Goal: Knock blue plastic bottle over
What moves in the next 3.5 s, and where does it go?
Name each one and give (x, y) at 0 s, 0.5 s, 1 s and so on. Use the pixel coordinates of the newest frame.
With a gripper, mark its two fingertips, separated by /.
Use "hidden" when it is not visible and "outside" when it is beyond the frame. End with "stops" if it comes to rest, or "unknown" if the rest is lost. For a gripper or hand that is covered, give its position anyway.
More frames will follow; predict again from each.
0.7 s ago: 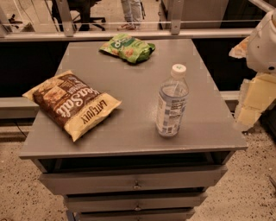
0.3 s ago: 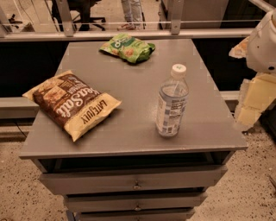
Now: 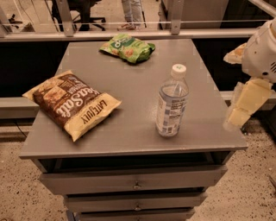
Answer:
clear plastic water bottle: (172, 102) (172, 102) (169, 100) (163, 96) (158, 93) (154, 86) (149, 80) (146, 76)
robot gripper: (224, 59)/(227, 128) (209, 69)/(205, 129) (195, 72)/(187, 127) (183, 71)/(170, 122) (170, 70)/(154, 117) (167, 68)/(150, 112) (164, 65)/(146, 106) (162, 63)/(143, 102)

